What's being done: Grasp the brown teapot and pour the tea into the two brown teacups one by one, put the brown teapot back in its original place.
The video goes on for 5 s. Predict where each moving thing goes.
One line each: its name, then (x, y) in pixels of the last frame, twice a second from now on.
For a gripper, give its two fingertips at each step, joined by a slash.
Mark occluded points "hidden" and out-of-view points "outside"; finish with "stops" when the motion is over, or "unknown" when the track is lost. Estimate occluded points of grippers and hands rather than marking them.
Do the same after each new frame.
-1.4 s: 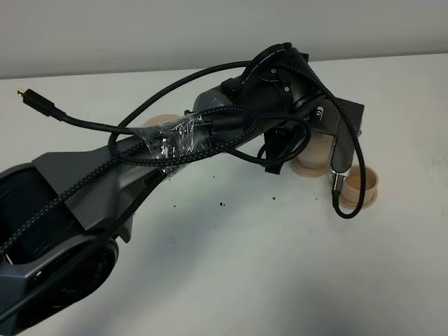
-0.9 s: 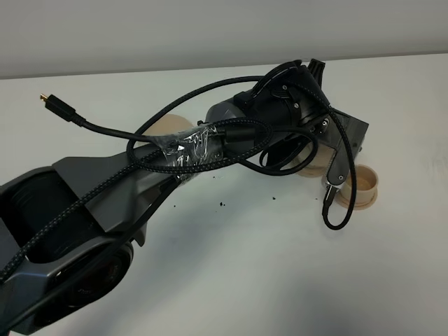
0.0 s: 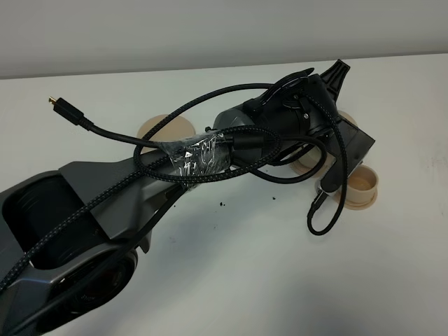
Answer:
brown teapot: (329, 136) (332, 135) (335, 134) (337, 134) (342, 129) (346, 128) (350, 127) (355, 126) (357, 125) (360, 124) (362, 123)
black robot gripper: (310, 109)/(308, 117) (315, 107)/(313, 114) (321, 105)/(318, 112) (325, 104)/(323, 111) (334, 99)/(331, 105) (340, 97)/(338, 103) (347, 95)/(345, 101) (353, 94)/(351, 100) (358, 93)/(356, 99) (362, 92)/(361, 98) (364, 92)/(363, 98)

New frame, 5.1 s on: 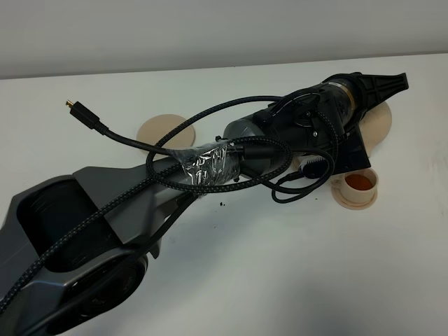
brown teapot: (363, 123) (364, 123) (365, 122) (366, 121) (367, 120) (367, 120) (365, 122) (361, 126) (351, 131) (321, 142) (304, 179)
black robot gripper: (365, 92)/(363, 98) (367, 91)/(365, 98) (369, 91)/(367, 97) (370, 91)/(369, 97) (372, 90)/(371, 97) (372, 90)/(371, 97) (370, 91)/(369, 98) (363, 94)/(361, 100) (347, 99)/(345, 106) (302, 116)/(301, 124) (272, 173)/(275, 181)

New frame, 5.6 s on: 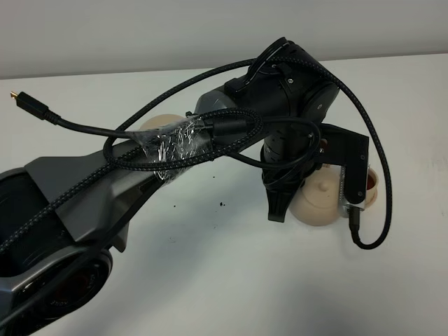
brown teapot: (314, 195) (315, 182) (259, 156) (204, 130) (162, 126) (160, 127) stops
black robot gripper: (279, 198)/(284, 204) (275, 192)/(283, 196) (225, 168)/(233, 173) (176, 144)/(183, 149) (139, 144)/(147, 148) (138, 145)/(145, 150) (137, 147)/(144, 151) (136, 148)/(145, 153) (131, 150)/(147, 156) (93, 187)/(113, 194) (49, 277)/(70, 280)

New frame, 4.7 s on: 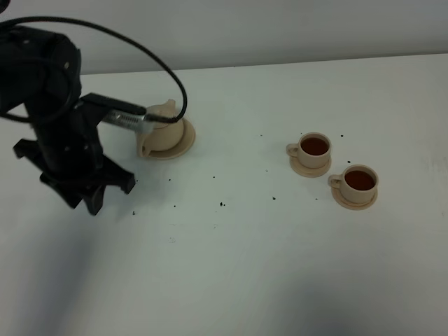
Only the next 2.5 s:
black robot gripper: (73, 208)/(94, 215) (30, 331)/(51, 331) outside outside outside outside

